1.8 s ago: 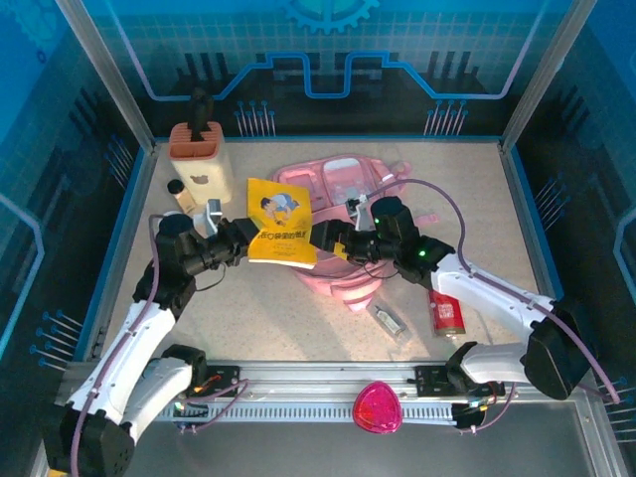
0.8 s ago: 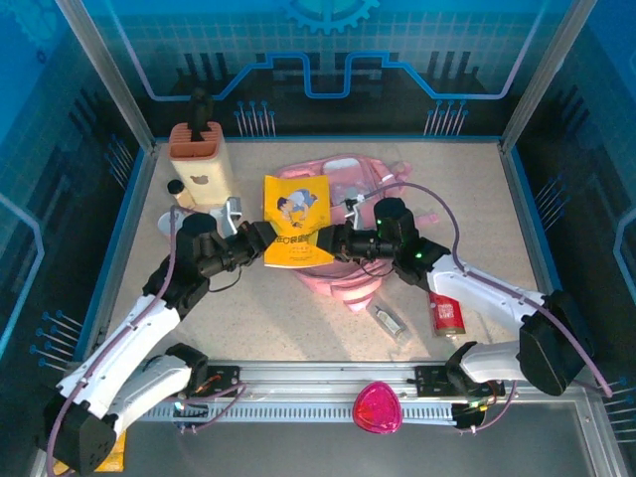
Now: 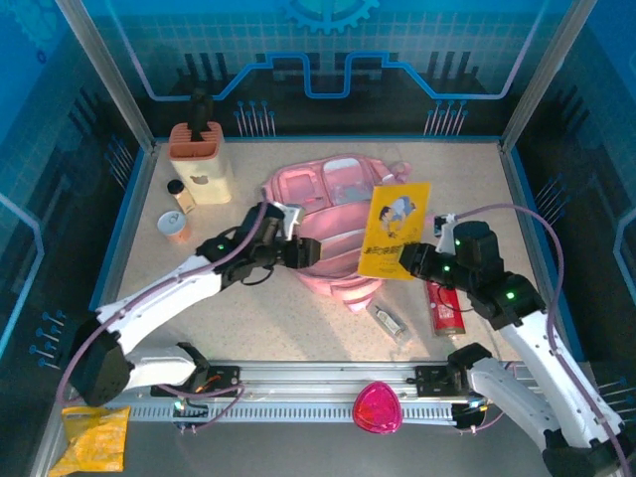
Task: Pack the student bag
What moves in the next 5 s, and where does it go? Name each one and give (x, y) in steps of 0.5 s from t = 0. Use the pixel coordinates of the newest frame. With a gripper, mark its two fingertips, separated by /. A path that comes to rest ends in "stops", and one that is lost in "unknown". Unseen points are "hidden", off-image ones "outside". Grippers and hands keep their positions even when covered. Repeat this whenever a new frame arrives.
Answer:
yellow book: (395, 231) (412, 243) (419, 249) (419, 249) (405, 249) (359, 244) (337, 228) (334, 227) (335, 224) (337, 223) (340, 225)
robot's left gripper: (303, 246)/(319, 249) (338, 248)/(355, 261) (344, 247)/(350, 253) (344, 237)/(345, 237) (329, 198)/(329, 199) (328, 197)/(329, 197) (328, 196)/(329, 196) (326, 194)/(327, 195) (327, 196)/(328, 196) (329, 206)/(330, 207) (330, 227)/(341, 231)
robot's right gripper: (400, 252)/(403, 253) (422, 265)/(426, 267) (421, 265)/(424, 268) (425, 267)/(429, 269) (412, 271)/(416, 273) (366, 259)/(369, 260) (345, 238)/(349, 242) (350, 252)/(362, 257) (352, 257)/(353, 257) (362, 255)/(376, 256) (382, 264)/(413, 264)

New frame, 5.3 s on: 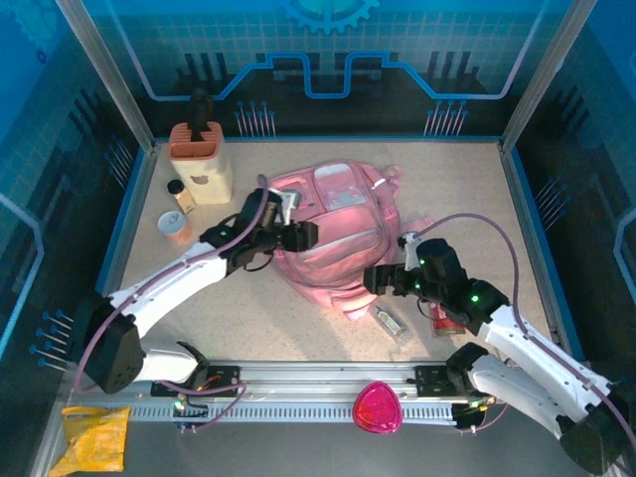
pink backpack: (332, 232) (328, 230) (328, 230) (323, 223) (321, 215) (321, 219) (322, 217) (318, 212) stops
robot's left gripper: (299, 231)/(316, 232) (250, 240)/(266, 230) (263, 234)/(269, 229) (265, 232)/(265, 232) (274, 247)/(274, 247) (279, 259)/(279, 259) (279, 262)/(279, 261) (291, 264)/(292, 264) stops
robot's right gripper: (366, 272)/(396, 269) (337, 302)/(366, 295) (331, 299)/(362, 295) (339, 268)/(368, 271) (351, 234)/(381, 237) (352, 266)/(384, 259) (306, 299)/(327, 291) (320, 269)/(342, 261) (308, 288)/(327, 279) (305, 281)/(318, 276) (305, 278)/(315, 273)

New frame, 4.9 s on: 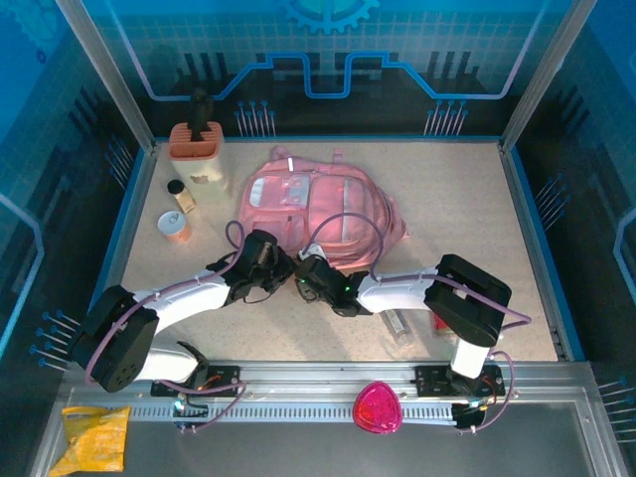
pink backpack: (319, 213) (319, 213) (319, 213) (322, 215) (332, 213) (335, 212) (334, 212) (333, 212) (327, 212) (323, 216) (323, 216)
robot's left gripper: (295, 268)/(295, 267) (295, 267)/(296, 267) (292, 265)/(292, 265) (280, 262)/(280, 261) (283, 238)/(285, 237) (287, 266)/(298, 253) (313, 278)/(322, 263) (329, 273)/(329, 273) (297, 252)/(297, 252) (275, 243)/(284, 233) (291, 282)/(305, 264)
robot's right gripper: (303, 279)/(315, 274) (310, 274)/(311, 273) (329, 276)/(330, 276) (371, 268)/(371, 268) (350, 284)/(351, 284) (345, 286)/(346, 286) (345, 286)/(346, 286) (346, 286)/(347, 285) (367, 272)/(367, 272) (360, 279)/(361, 279) (360, 280)/(361, 280)

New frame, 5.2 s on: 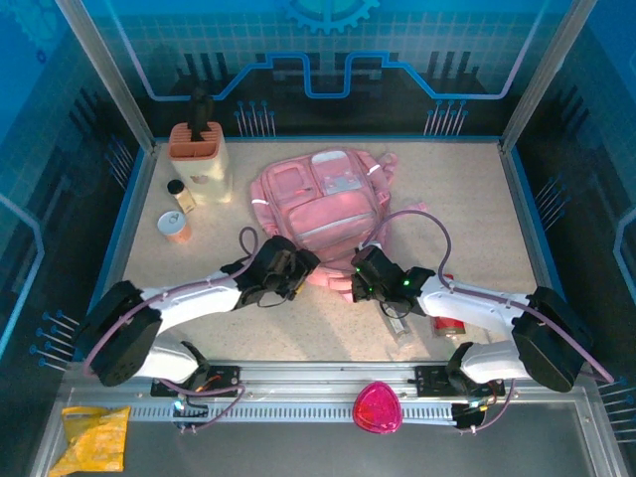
robot's left gripper: (303, 282)/(317, 264) (316, 269)/(316, 269) (276, 253)/(276, 252) (257, 233)/(266, 224) (279, 286)/(293, 268) (305, 286)/(315, 273) (294, 271)/(294, 271) (276, 271)/(276, 271) (271, 273)/(286, 264) (300, 259)/(323, 253) (320, 263)/(345, 260)
robot's right gripper: (359, 280)/(360, 280) (364, 278)/(364, 278) (375, 267)/(376, 266) (338, 290)/(339, 290) (332, 289)/(333, 289) (332, 289)/(333, 288) (344, 280)/(345, 280) (362, 272)/(363, 272) (360, 256)/(378, 258) (357, 235)/(370, 243) (357, 234)/(371, 243)

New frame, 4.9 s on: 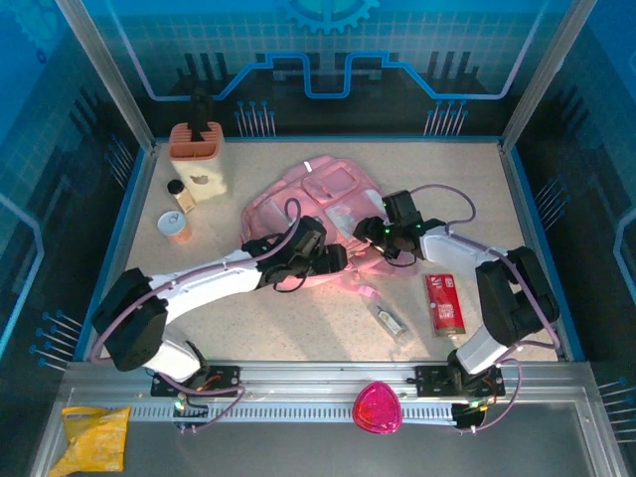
robot's left gripper: (317, 262)/(341, 259) (322, 274)/(336, 272) (321, 276)/(333, 275) (304, 257)/(325, 256) (336, 247)/(354, 248) (343, 244)/(353, 244) (333, 233)/(348, 233) (325, 232)/(335, 232) (320, 235)/(331, 236) (323, 235)/(332, 236) (327, 234)/(329, 235)
robot's right gripper: (358, 235)/(373, 245) (363, 234)/(363, 235) (365, 224)/(365, 225) (366, 223)/(366, 223) (366, 224)/(367, 224) (365, 223)/(366, 223) (360, 222)/(361, 222) stops

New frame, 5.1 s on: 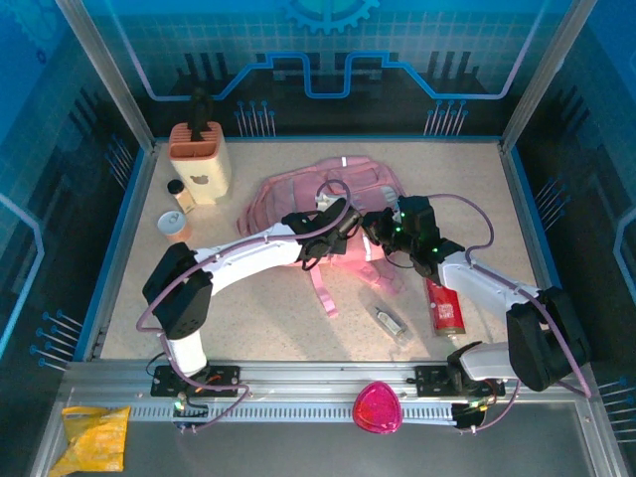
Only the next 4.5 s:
pink backpack: (322, 214) (318, 215) (316, 216) (316, 214) (332, 208) (338, 206) stops
robot's left gripper: (328, 234)/(328, 234) (312, 244)/(313, 244) (312, 245)/(312, 245) (315, 245)/(315, 245) (301, 245)/(301, 245) (322, 249)/(322, 250) (328, 250)/(329, 250) (329, 250)/(330, 250) (318, 248)/(318, 248) (310, 247)/(310, 247)
robot's right gripper: (359, 221)/(360, 221) (364, 216)/(364, 216) (336, 233)/(346, 247) (346, 235)/(346, 235) (373, 221)/(373, 221) (381, 194)/(386, 201) (352, 228)/(363, 241) (345, 234)/(350, 240) (358, 232)/(358, 233) (386, 198)/(386, 198)

